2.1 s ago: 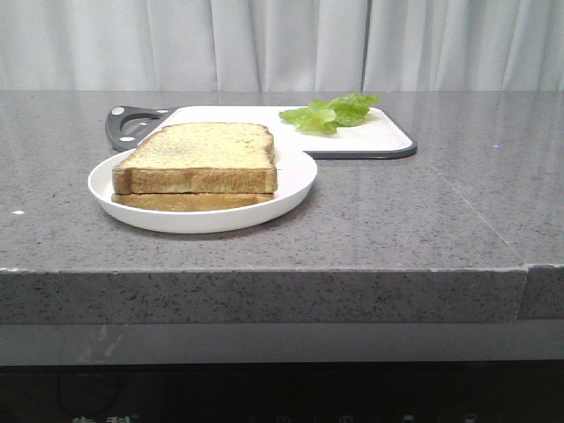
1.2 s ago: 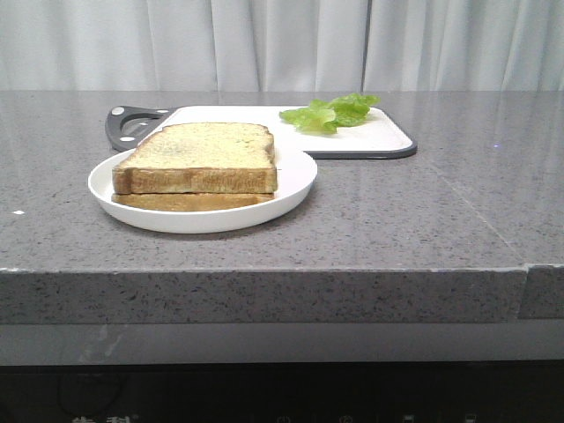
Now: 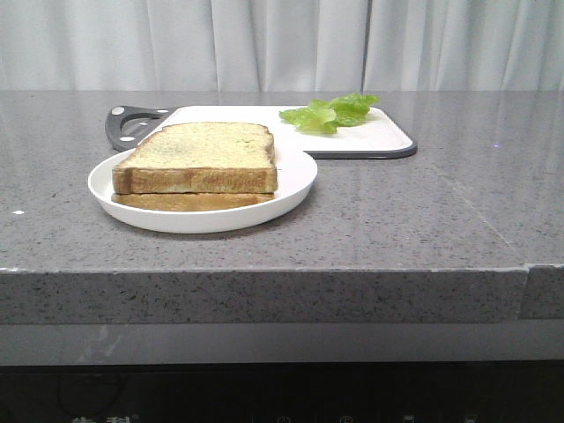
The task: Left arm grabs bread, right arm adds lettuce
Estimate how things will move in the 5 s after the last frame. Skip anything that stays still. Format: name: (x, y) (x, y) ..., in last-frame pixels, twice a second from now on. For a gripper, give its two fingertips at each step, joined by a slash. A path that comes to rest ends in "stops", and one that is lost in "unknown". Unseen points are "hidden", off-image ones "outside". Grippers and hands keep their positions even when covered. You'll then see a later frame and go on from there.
slice of toasted bread: (197, 159) (197, 159) (197, 159) (197, 159) (197, 159) (198, 158) (182, 117) (101, 61) (45, 34) (18, 21) (14, 21)
robot's left gripper: outside outside outside (79, 102)/(129, 75) (132, 152)/(179, 130) (147, 157)/(169, 148) (152, 121)/(156, 119) outside outside stops
robot's right gripper: outside outside outside outside outside outside outside outside (438, 10)/(479, 37) (373, 62)/(404, 83) (343, 95)/(371, 113)

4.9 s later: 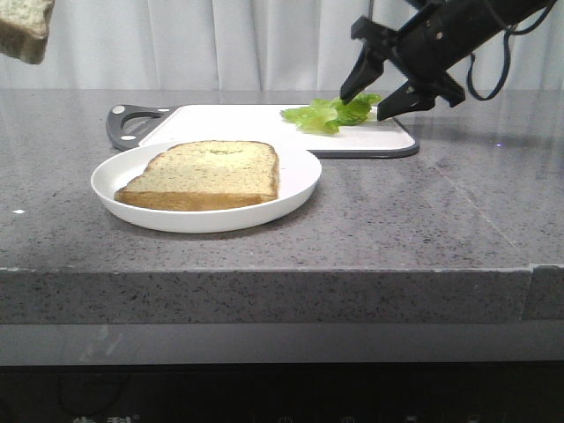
slice of toasted bread: (14, 20) (12, 23) (9, 28) (8, 30) (7, 32) (8, 33) (63, 28) (175, 60) (200, 119) (199, 129) (197, 131)
green lettuce leaf: (330, 114) (318, 108) (310, 42) (242, 62) (175, 82) (201, 151) (209, 150) (209, 152) (209, 160) stops
robot's left gripper: outside outside outside outside outside outside outside (140, 33)/(143, 29) (157, 105)/(159, 102) (131, 123)/(163, 98) outside
robot's right gripper: (347, 94)/(376, 113) (343, 104)/(350, 108) (347, 29)/(351, 32) outside (226, 73)/(231, 77) (239, 118)/(255, 129) (298, 36)/(329, 49) outside outside outside outside

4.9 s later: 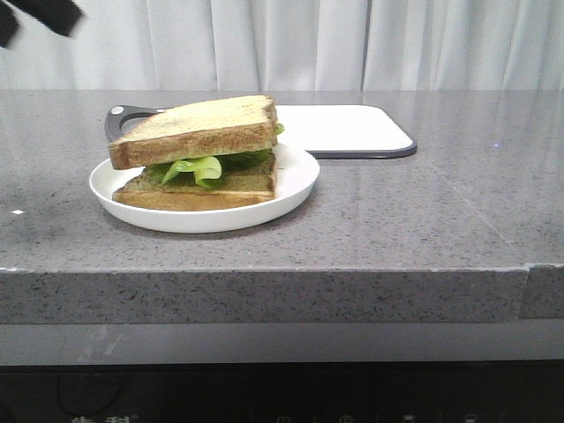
robot's left gripper: (8, 33)/(47, 15) outside stops

